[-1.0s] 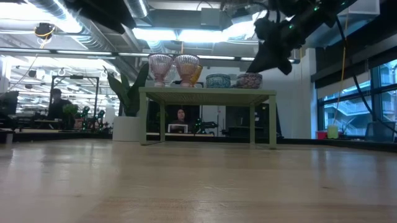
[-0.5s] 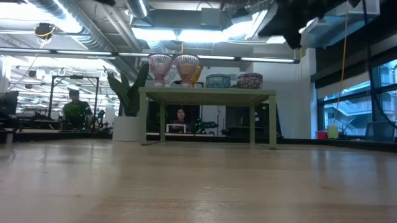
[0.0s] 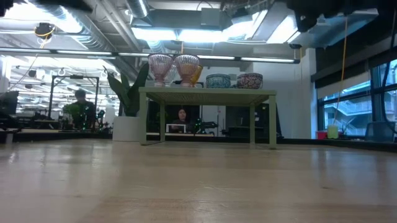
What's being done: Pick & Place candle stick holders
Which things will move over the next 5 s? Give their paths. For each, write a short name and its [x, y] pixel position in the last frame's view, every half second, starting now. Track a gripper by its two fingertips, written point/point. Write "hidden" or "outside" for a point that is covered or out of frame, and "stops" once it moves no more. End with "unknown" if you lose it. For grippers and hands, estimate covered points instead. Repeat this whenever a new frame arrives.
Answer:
robot's left gripper: [93, 6]/outside outside outside outside [92, 12]/outside [92, 12]/outside [99, 27]/[77, 14] stops
robot's right gripper: [286, 3]/[285, 4] outside [305, 10]/[303, 11] [297, 43]/[297, 43] [299, 47]/[299, 47] [299, 46]/[299, 47] [295, 57]/[294, 57] [298, 55]/[297, 56] [298, 54]/[298, 54] [309, 54]/[308, 55] [325, 45]/[323, 47]

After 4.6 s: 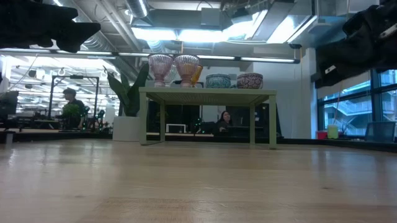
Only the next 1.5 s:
robot's right gripper: [316, 51]/[314, 52] [326, 44]/[324, 45] [333, 37]/[331, 39] [333, 37]/[331, 38]

